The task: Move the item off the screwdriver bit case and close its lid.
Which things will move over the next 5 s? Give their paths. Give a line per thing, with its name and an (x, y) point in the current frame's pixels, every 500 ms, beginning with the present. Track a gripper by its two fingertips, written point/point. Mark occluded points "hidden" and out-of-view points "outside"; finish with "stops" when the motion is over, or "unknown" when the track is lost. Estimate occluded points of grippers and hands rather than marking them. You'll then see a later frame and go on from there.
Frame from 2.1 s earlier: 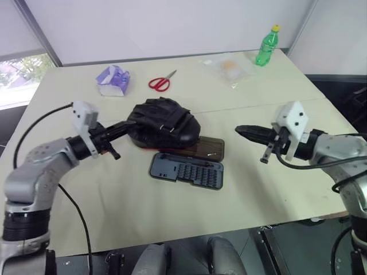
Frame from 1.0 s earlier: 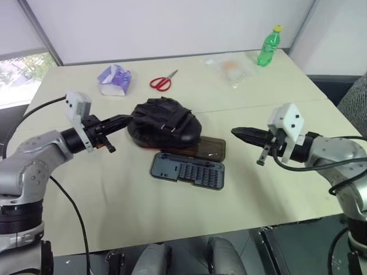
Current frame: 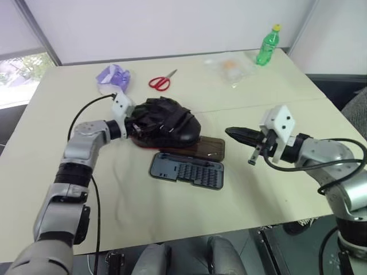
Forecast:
black and red boxing mitt: (164, 124) (165, 120) (105, 129) (31, 141) (32, 141) (40, 137) (37, 137) (36, 137) stops
left gripper: (149, 111)/(159, 123) (156, 114)/(158, 117) (100, 121)/(102, 124) (32, 129)/(34, 132) (29, 127)/(31, 129) (31, 120)/(39, 126) (43, 117)/(60, 128) (90, 121)/(105, 135) (138, 125)/(151, 141) (161, 125)/(173, 142) (161, 124)/(173, 140)
right gripper: (225, 131)/(225, 129) (227, 131)/(228, 129) (219, 131)/(220, 129) (210, 131)/(210, 129) (207, 133)/(208, 131) (209, 136)/(210, 134) (211, 136)/(212, 134) (215, 135)/(216, 133) (220, 134)/(221, 132) (220, 136)/(230, 126) (211, 143)/(222, 127)

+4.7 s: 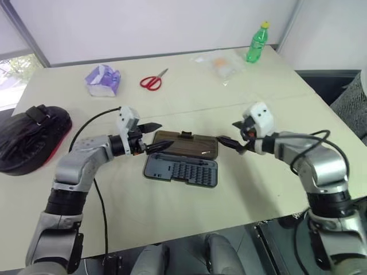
screwdriver bit case with brown lid: (183, 159) (183, 159) (184, 160) (183, 161) (182, 162) (184, 163) (191, 168) (198, 174) (202, 176) stops
left gripper: (162, 125)/(174, 142) (159, 124)/(171, 140) (158, 126)/(170, 142) stops
right gripper: (216, 138)/(232, 124) (208, 146)/(216, 128) (210, 147)/(214, 137) (210, 148)/(213, 142) (211, 145)/(212, 142) (212, 145)/(214, 143) (213, 146)/(214, 144) (214, 147)/(215, 145) (216, 149)/(218, 147) (219, 152)/(220, 149) (221, 154)/(222, 152)

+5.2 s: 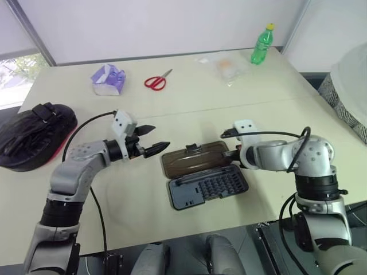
left gripper: (156, 127)/(170, 143) (156, 127)/(171, 143) (157, 127)/(171, 143) (157, 127)/(171, 143) (174, 148)/(181, 158) (190, 169)/(192, 173) (190, 192)/(190, 195) (189, 204)/(188, 206) (193, 202)/(193, 204) (193, 201)/(192, 204) (192, 199)/(191, 201)
right gripper: (221, 155)/(222, 152) (220, 158)/(221, 155) (219, 161)/(220, 157) (218, 164)/(219, 158) (214, 148)/(223, 138) (209, 132)/(226, 118) (205, 134)/(221, 117) (203, 140)/(215, 120) (202, 153)/(207, 132) (205, 155)/(208, 135) (204, 154)/(206, 141)

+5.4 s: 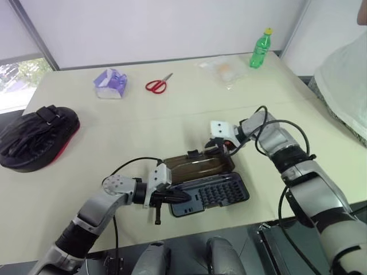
black and red boxing mitt: (34, 138) (34, 138) (34, 138) (34, 138) (34, 138) (34, 138) (34, 138) (42, 136) stops
screwdriver bit case with brown lid: (204, 182) (203, 181) (200, 173) (197, 168) (196, 167) (197, 170) (199, 178) (202, 181) stops
left gripper: (191, 197)/(190, 199) (190, 193)/(189, 195) (176, 158)/(177, 159) (161, 131)/(161, 132) (166, 138)/(167, 140) (172, 150)/(172, 152) (171, 164)/(171, 166) (179, 178)/(179, 180) (184, 158)/(183, 160) (196, 154)/(196, 155) (204, 159)/(204, 161)
right gripper: (204, 154)/(205, 147) (204, 154)/(204, 151) (207, 146)/(207, 143) (205, 140)/(205, 137) (205, 144)/(205, 132) (212, 148)/(215, 123) (226, 139)/(235, 115) (228, 147)/(237, 123) (218, 177)/(223, 151) (200, 198)/(201, 190) (199, 197)/(199, 195)

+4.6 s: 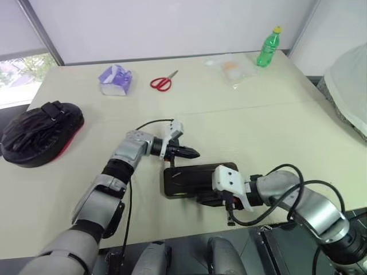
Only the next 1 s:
left gripper: (200, 154)/(200, 156) (205, 160)/(205, 162) (208, 160)/(207, 162)
right gripper: (197, 201)/(197, 198) (200, 197)/(200, 194) (201, 195)/(201, 192)

